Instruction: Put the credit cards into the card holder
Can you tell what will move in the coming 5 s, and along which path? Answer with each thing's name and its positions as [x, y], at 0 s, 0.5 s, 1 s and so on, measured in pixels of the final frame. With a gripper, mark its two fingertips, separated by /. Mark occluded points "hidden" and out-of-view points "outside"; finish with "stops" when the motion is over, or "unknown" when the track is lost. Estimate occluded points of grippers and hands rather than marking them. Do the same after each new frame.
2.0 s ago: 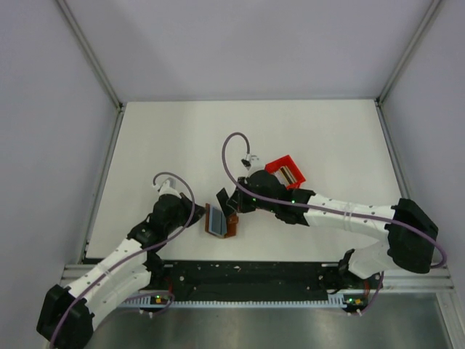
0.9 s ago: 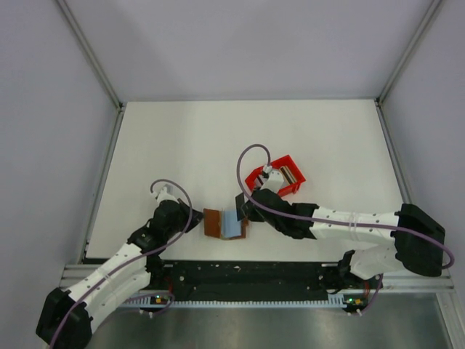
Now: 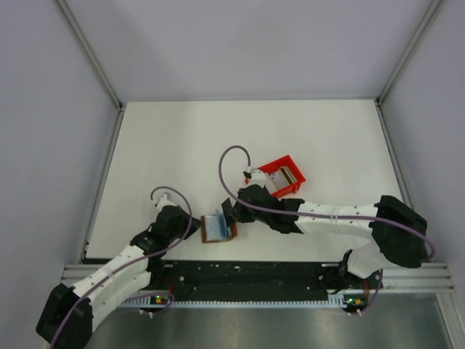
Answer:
black credit card: [227, 212] [229, 211] [236, 202] [231, 221] [235, 223] [233, 223] [229, 222] [227, 222] [226, 223] [221, 225] [220, 224]
brown card holder: [219, 228] [220, 227] [224, 225] [224, 227] [227, 226] stops
robot's right gripper: [231, 211]/[231, 211] [233, 209]/[233, 209] [240, 201]/[240, 201] [234, 219]/[234, 219] [236, 223]/[236, 223] [236, 222]/[236, 222] [232, 221]/[232, 221] [226, 223]/[229, 223] [225, 221]/[233, 221] [219, 226]/[226, 226] [228, 206]/[236, 205]

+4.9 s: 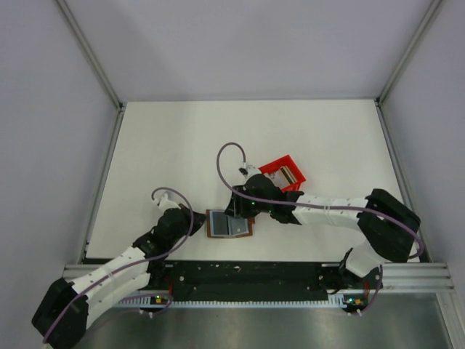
robot's right gripper: [226, 212]/[234, 211] [258, 178]/[268, 177] [264, 185]/[273, 181] [267, 183]/[275, 180] [269, 181]/[276, 178] [269, 180]/[278, 176] [267, 182]/[279, 177] [271, 180]/[282, 175] [273, 178]/[281, 174] [267, 179]/[279, 174] [270, 181]/[282, 175]

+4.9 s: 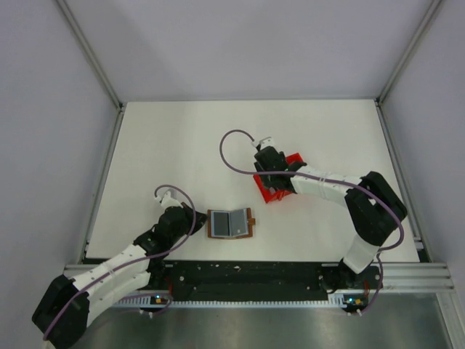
red plastic bin: [282, 177] [284, 177] [289, 176] [292, 175] [293, 175] [294, 175] [294, 175] [294, 175] [294, 174] [293, 173] [289, 176]
robot's right gripper: [269, 180]/[281, 175] [271, 182]/[284, 178] [278, 178]/[285, 176] [277, 178]/[285, 176] [280, 180]/[289, 177] [281, 178]/[287, 176] [279, 179]/[285, 176] [276, 178]/[286, 174] [281, 179]/[291, 175] [279, 177]/[283, 175] [270, 180]/[282, 176]

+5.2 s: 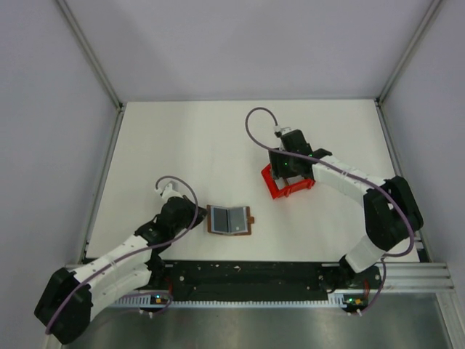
red plastic bin: [288, 177] [286, 178] [285, 178] [283, 179] [281, 179] [281, 179] [280, 179] [274, 180] stops
robot's right gripper: [272, 175]/[285, 172] [266, 182]/[277, 181] [263, 180]/[273, 179] [271, 178]/[272, 178] [276, 174]/[282, 174] [265, 173]/[272, 173] [261, 181]/[269, 181] [263, 180]/[267, 181] stops

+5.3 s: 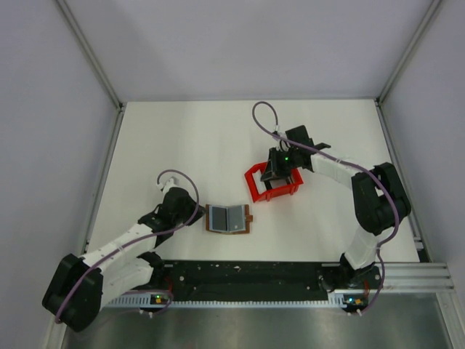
robot's right gripper: [262, 179]/[262, 179] [265, 177]/[265, 177] [266, 176]/[268, 176] [266, 176]/[271, 176] [254, 173]/[263, 172] [250, 180]/[259, 180] [249, 184]/[259, 184] [249, 181]/[256, 182] [252, 181]/[254, 181] [255, 176]/[258, 176] [255, 178]/[259, 178]

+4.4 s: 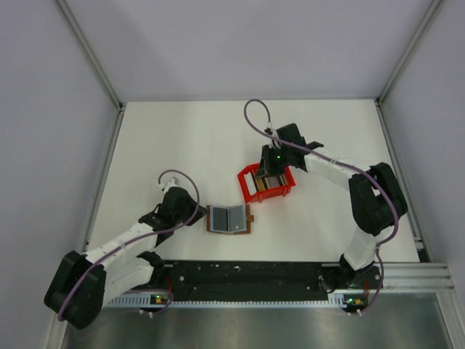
black credit card: [219, 219] [219, 219] [219, 219] [221, 221] [221, 223] [220, 226] [222, 227] stops
brown card holder: [228, 219] [228, 219] [228, 219] [229, 222] [229, 224] [229, 227] stops
gold credit card: [260, 182] [260, 182] [261, 181] [264, 169] [246, 180] [227, 194] [226, 197] [222, 207] [220, 212] [220, 214] [222, 215]
robot's right gripper: [256, 176]/[257, 176] [255, 177]/[259, 177] [258, 181]/[259, 181] [265, 170]/[265, 170] [246, 184]/[246, 184] [227, 194]/[227, 194] [227, 198]/[227, 198] [222, 206]/[222, 206] [222, 212]/[222, 212] stops

